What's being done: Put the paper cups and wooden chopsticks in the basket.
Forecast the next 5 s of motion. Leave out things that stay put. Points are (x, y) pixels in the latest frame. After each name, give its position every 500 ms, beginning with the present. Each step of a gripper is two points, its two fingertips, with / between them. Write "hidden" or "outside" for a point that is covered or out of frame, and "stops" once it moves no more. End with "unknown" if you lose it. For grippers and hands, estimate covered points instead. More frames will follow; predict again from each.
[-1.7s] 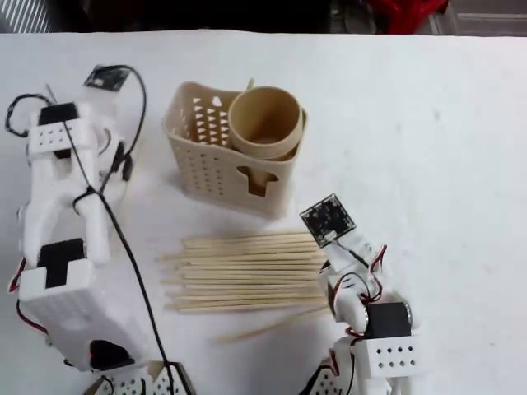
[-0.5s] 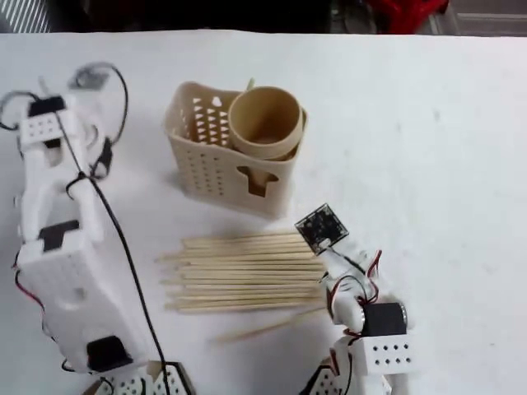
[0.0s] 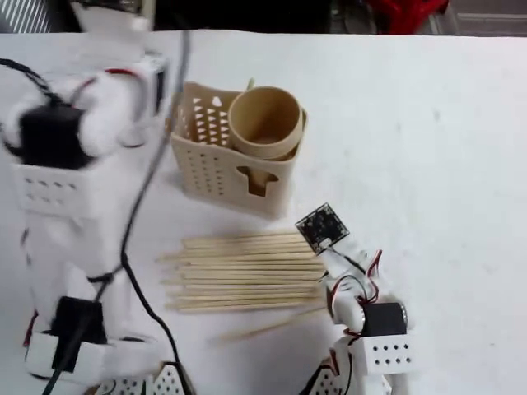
wooden chopstick: (162, 105) (195, 108) (222, 114) (231, 120) stops
wooden chopstick: (245, 257) (245, 257) (245, 257) (245, 257) (245, 257) (245, 257) (245, 257) (246, 253) (248, 243) (250, 232) (244, 229)
left gripper: (153, 92)/(161, 94) (191, 92)/(199, 94) (209, 92)/(222, 94) (188, 92)/(210, 94) (158, 110)/(180, 111) (137, 154)/(159, 155) (115, 199)/(138, 198) (102, 225)/(125, 225) stops
right gripper: (321, 277)/(328, 270) (321, 277)/(328, 270) (321, 277)/(328, 270) (321, 277)/(328, 270) (309, 276)/(315, 268) (280, 273)/(283, 262) (250, 269)/(251, 257) (231, 260)/(232, 247) (230, 242)/(232, 232) (228, 225)/(232, 216) (224, 220)/(228, 212)

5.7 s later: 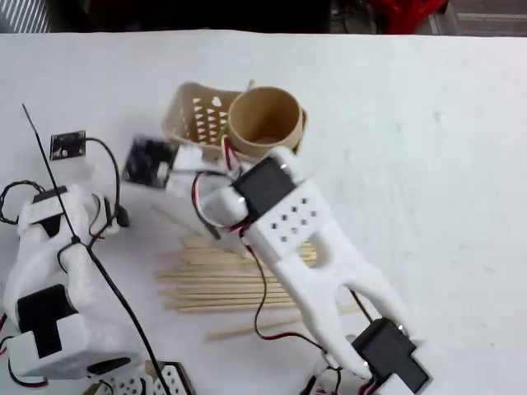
wooden chopstick: (221, 240) (224, 237) (226, 234) (224, 224) stops
wooden chopstick: (282, 323) (282, 323) (282, 323) (282, 323) (282, 323) (282, 323) (285, 319) (287, 316) (287, 311) (285, 300) (285, 300)
wooden chopstick: (251, 287) (251, 287) (251, 287) (251, 287) (251, 287) (251, 287) (251, 284) (251, 281) (251, 280) (251, 275) (251, 274)
wooden chopstick: (251, 307) (251, 307) (251, 307) (251, 307) (251, 307) (251, 307) (251, 300) (251, 295) stops
right gripper: (213, 239)/(217, 233) (215, 242)/(219, 232) (216, 245)/(221, 231) (216, 245)/(221, 229) (216, 239)/(224, 224) (218, 266)/(224, 249) (229, 296)/(229, 277) (237, 320)/(234, 300) (237, 311)/(236, 291) (240, 290)/(240, 269) (242, 282)/(242, 267)

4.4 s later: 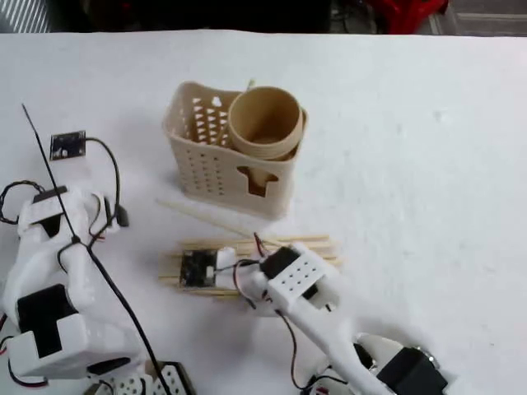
wooden chopstick: (251, 276) (251, 274) (251, 274) (251, 274) (249, 268) (230, 220) (172, 95) (161, 69) (178, 137) (184, 127) (189, 118)
right gripper: (240, 292)/(240, 270) (240, 281)/(240, 267) (246, 287)/(246, 269) (247, 279)/(247, 270) (246, 272)/(248, 264) (235, 229)/(240, 222) (165, 93)/(172, 86) (164, 80)/(171, 74) (175, 95)/(222, 63) (208, 205)/(230, 175) (236, 292)/(237, 265)

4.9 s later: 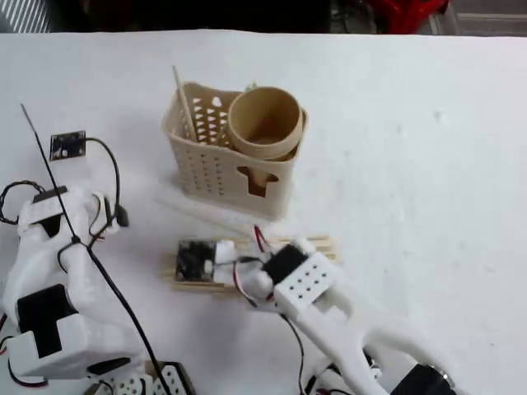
wooden chopstick: (283, 298) (281, 296) (278, 294) (271, 293) (268, 291) (267, 289) (265, 286) stops
wooden chopstick: (245, 278) (245, 278) (245, 278) (245, 278) (245, 278) (241, 263) (236, 245) (232, 226) (202, 253) (174, 283) (160, 297)
wooden chopstick: (251, 290) (250, 288) (248, 286) (246, 307) (244, 311) (243, 310) stops
pile of wooden chopsticks: (251, 265) (251, 265) (251, 265) (251, 265) (251, 265) (251, 262) (250, 258) (250, 254) (249, 252) (250, 249) (251, 246)
right gripper: (236, 293)/(236, 265) (240, 286)/(241, 267) (241, 271)/(242, 260) (232, 252)/(236, 239) (227, 280)/(230, 261) (225, 271)/(229, 254) (225, 250)/(228, 237) (224, 229)/(228, 220) (214, 226)/(220, 214) (214, 235)/(221, 220) (229, 251)/(236, 236)

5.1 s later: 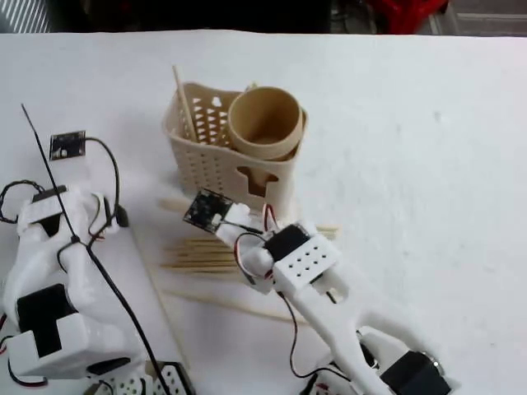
wooden chopstick: (189, 118) (189, 118) (189, 118) (189, 118) (189, 118) (189, 118) (189, 118) (189, 125) (189, 132) (189, 138) (189, 138)
wooden chopstick: (160, 297) (160, 297) (160, 297) (146, 287) (129, 202) (164, 78) (199, 56) (189, 109) (190, 112) stops
left gripper: (102, 225)/(125, 225) (105, 235)/(137, 236) (125, 244)/(148, 241) (130, 238)/(140, 236) (115, 153)/(123, 151) (138, 39)/(147, 36) (187, 25)/(195, 23) (167, 39)/(191, 35) (127, 129)/(148, 124) (93, 200)/(111, 195) (84, 200)/(101, 194)
right gripper: (230, 252)/(237, 237) (291, 260)/(301, 249) (319, 276)/(329, 265) (324, 280)/(334, 270) (324, 282)/(333, 272) (324, 282)/(333, 272) (324, 282)/(333, 272) (324, 282)/(333, 272) (305, 288)/(313, 276) (283, 295)/(289, 280) (244, 302)/(246, 286)

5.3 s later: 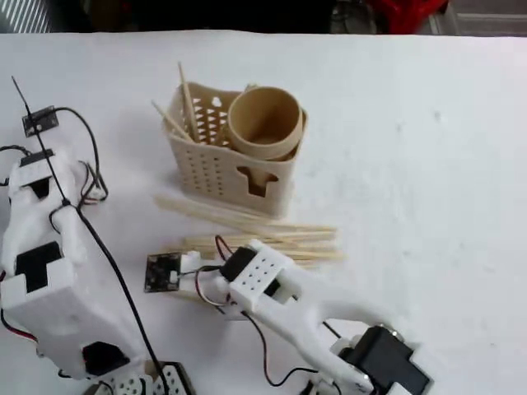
wooden chopstick: (240, 308) (239, 310) (236, 299) (234, 287) (220, 223) (191, 132) (167, 65) (180, 103) (189, 132) stops
right gripper: (221, 307)/(220, 290) (221, 311)/(220, 303) (221, 299)/(222, 292) (222, 288)/(224, 280) (218, 228)/(223, 221) (189, 137)/(196, 131) (165, 67)/(175, 60) (182, 101)/(202, 85) (197, 156)/(220, 133) (208, 270)/(212, 250) (227, 292)/(228, 274)

